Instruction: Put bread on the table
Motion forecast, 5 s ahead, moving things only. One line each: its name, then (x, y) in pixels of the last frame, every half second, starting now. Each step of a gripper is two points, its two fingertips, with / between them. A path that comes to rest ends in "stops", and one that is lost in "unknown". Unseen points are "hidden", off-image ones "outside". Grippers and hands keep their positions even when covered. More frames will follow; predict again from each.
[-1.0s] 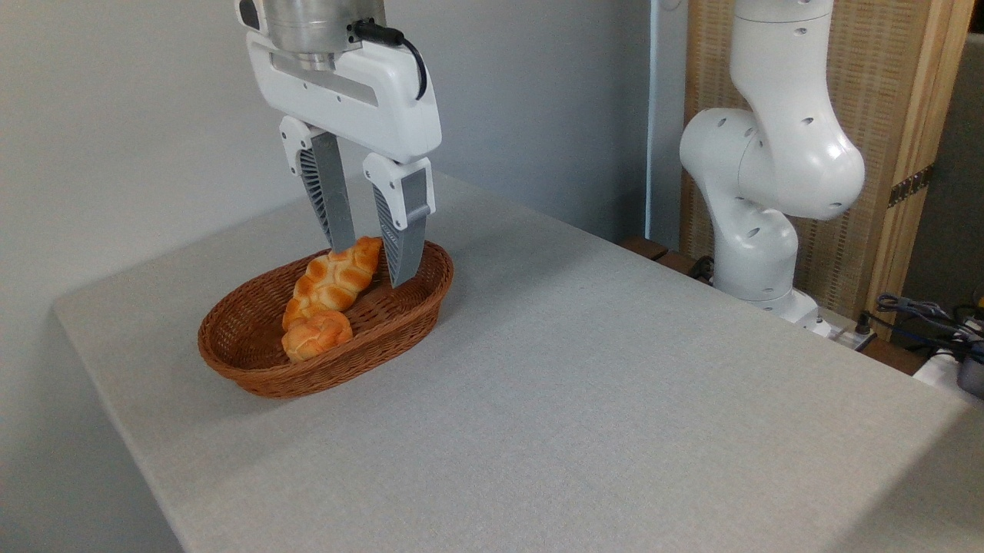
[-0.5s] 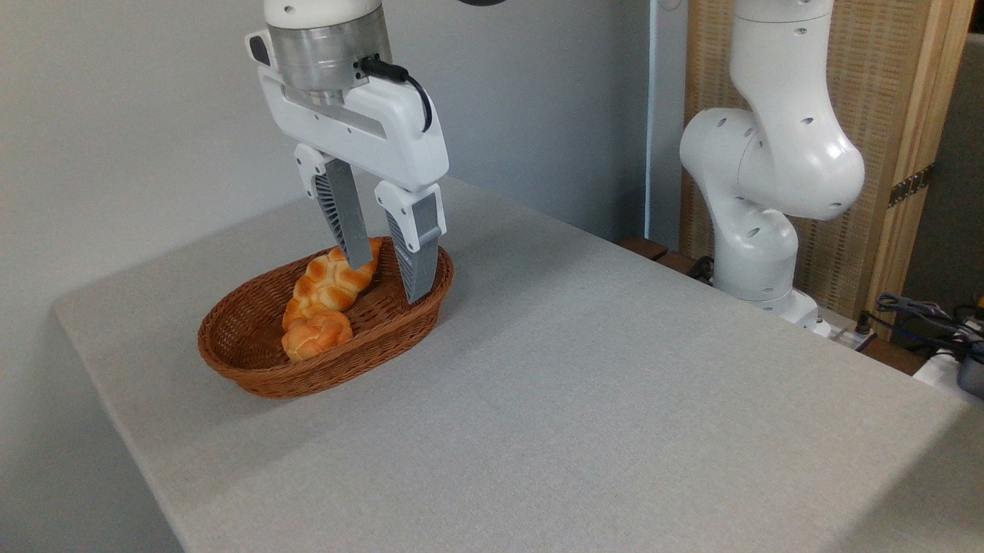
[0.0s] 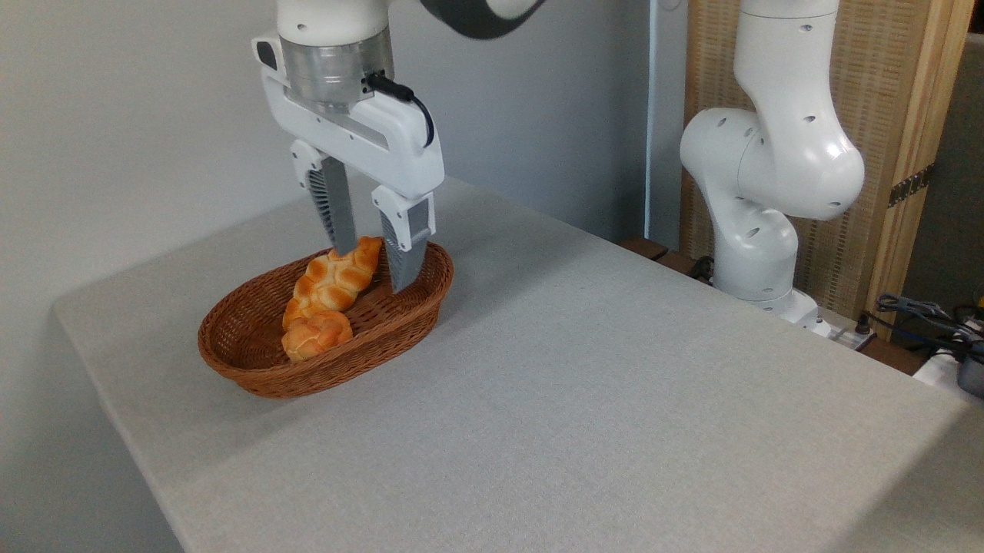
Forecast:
long braided bread: (332, 284) (332, 284) (332, 284) (330, 284) (328, 284) (325, 283) (322, 283) (323, 247) (334, 273) (406, 366) (403, 418)
robot gripper: (344, 255)/(398, 292) (294, 246)/(349, 276) (302, 257)/(352, 286) (298, 281)/(344, 311) (301, 281)/(341, 311) (299, 283)/(333, 308) (297, 285)/(325, 305) (297, 250)/(321, 269) (307, 275)/(334, 295) (377, 370)/(403, 390) (377, 429)/(405, 451)

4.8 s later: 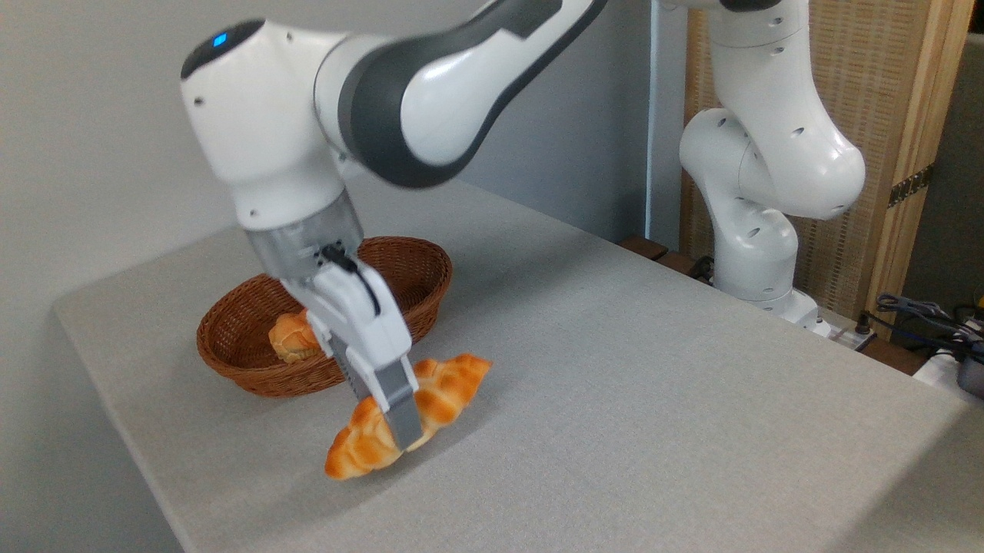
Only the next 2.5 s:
long braided bread: (407, 416) (397, 421) (393, 428) (389, 435) stops
robot gripper: (381, 425)/(409, 447) (371, 435)/(398, 456) (348, 404)/(387, 433) (326, 373)/(375, 410) (339, 331)/(395, 368) (352, 289)/(416, 325)

